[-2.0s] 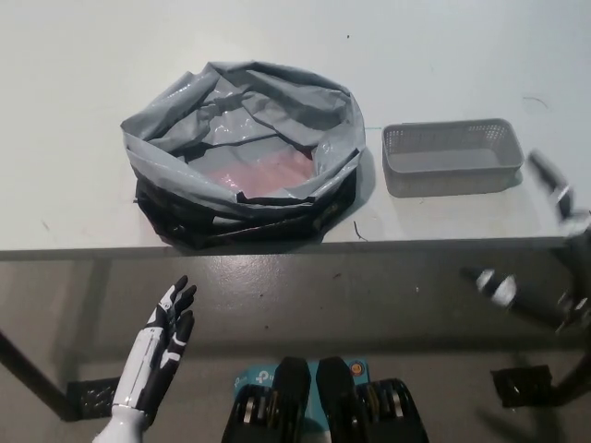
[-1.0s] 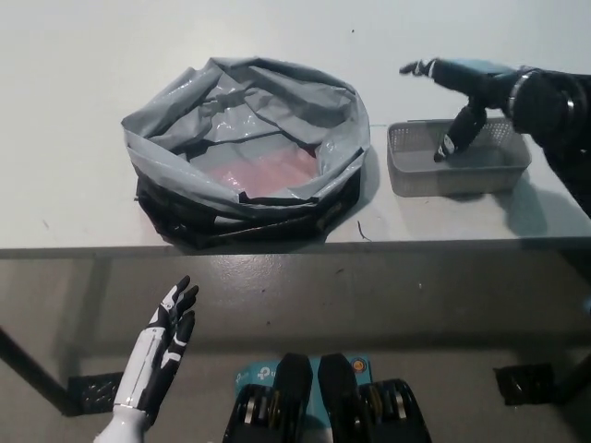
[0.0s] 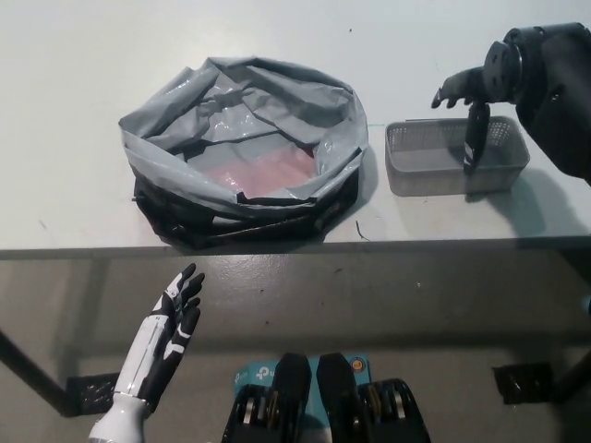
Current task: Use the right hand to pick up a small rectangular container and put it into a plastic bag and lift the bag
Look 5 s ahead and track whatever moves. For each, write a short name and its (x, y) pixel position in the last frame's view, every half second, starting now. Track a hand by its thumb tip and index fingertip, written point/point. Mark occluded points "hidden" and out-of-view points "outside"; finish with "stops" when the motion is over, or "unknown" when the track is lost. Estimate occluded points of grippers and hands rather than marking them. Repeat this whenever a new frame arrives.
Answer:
gray perforated rectangular container: (455, 157) (460, 152) (455, 138) (451, 130) (440, 102) (415, 21) hidden hidden (181, 65) (221, 87) (247, 130)
left robot hand: (196, 309)/(193, 265) (205, 311)/(196, 265) (209, 309)/(196, 262) (209, 304)/(195, 258) (209, 301)/(195, 256) (208, 299)/(196, 255) (207, 299)/(197, 255) (219, 301)/(204, 253) (224, 299)/(206, 251) (225, 295)/(207, 247) (225, 294)/(207, 246)
right robot hand: (468, 172)/(433, 106) (475, 176)/(446, 114) (461, 173)/(442, 110) (444, 165)/(433, 105) (427, 139)/(413, 76) (404, 62)/(397, 0) outside (152, 24)/(129, 7) (194, 115)/(155, 37) (227, 134)/(192, 54) (263, 173)/(228, 91)

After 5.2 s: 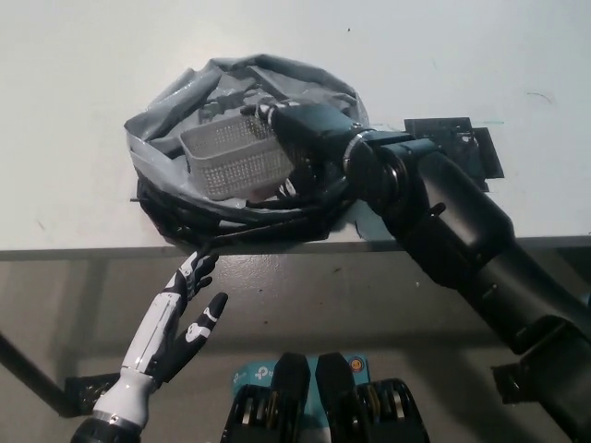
gray perforated rectangular container: (255, 153) (265, 153) (267, 154) (267, 154) (267, 154) (267, 154) (267, 154) (267, 154) (270, 156) (276, 160) (276, 163)
left robot hand: (224, 294)/(208, 246) (224, 294)/(208, 246) (225, 290)/(208, 242) (227, 286)/(210, 237) stops
right robot hand: (278, 195)/(242, 111) (279, 183)/(236, 105) outside outside (331, 164)/(296, 50) (357, 182)/(340, 79) (362, 152)/(374, 56) (346, 135)/(370, 42) (331, 140)/(358, 56) (335, 149)/(366, 74) (328, 153)/(363, 90)

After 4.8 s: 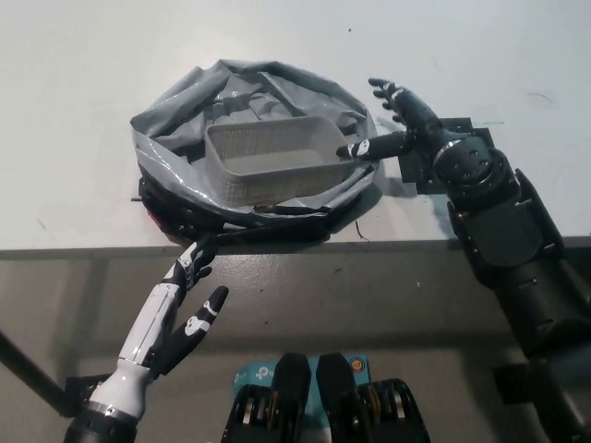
gray perforated rectangular container: (279, 162) (271, 165) (271, 171) (276, 168) (280, 133) (274, 49) hidden hidden (235, 155) (237, 140) (240, 131)
black and gray plastic bag: (254, 154) (250, 153) (249, 157) (274, 151) (280, 110) (274, 26) (266, 3) (238, 0) (230, 79) (234, 114) (235, 103)
left robot hand: (224, 287)/(210, 236) (224, 286)/(209, 234) (223, 283)/(210, 231) (225, 280)/(209, 227) (226, 280)/(209, 226) (227, 280)/(209, 226) (228, 281)/(211, 227) (229, 281)/(213, 226) (233, 280)/(219, 226) (236, 281)/(223, 226) (238, 282)/(224, 225)
right robot hand: (337, 152)/(369, 81) (314, 153)/(353, 102) (318, 145)/(354, 109) (339, 99)/(378, 83) (339, 65)/(380, 54) outside outside outside (318, 72)/(337, 63) (303, 45)/(338, 30) (290, 11)/(337, 0)

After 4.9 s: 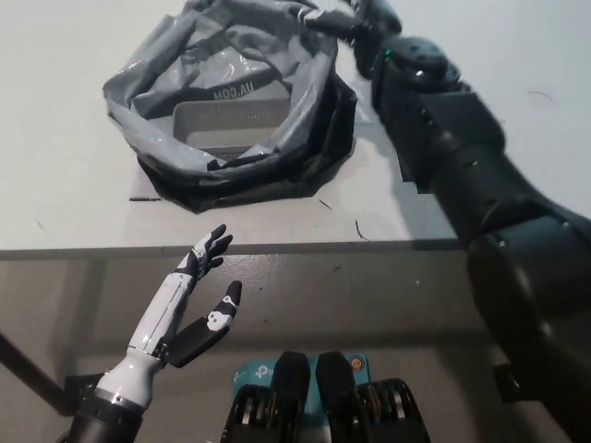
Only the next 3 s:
left robot hand: (237, 281)/(223, 225) (240, 283)/(227, 226) (244, 266)/(229, 212) (225, 242)/(228, 198) (217, 245)/(222, 210) (202, 330)/(206, 294) (199, 346)/(201, 309)
right robot hand: (290, 11)/(337, 0) outside outside (397, 195)/(443, 102) (404, 301)/(448, 205) (392, 402)/(430, 299) (385, 420)/(421, 312)

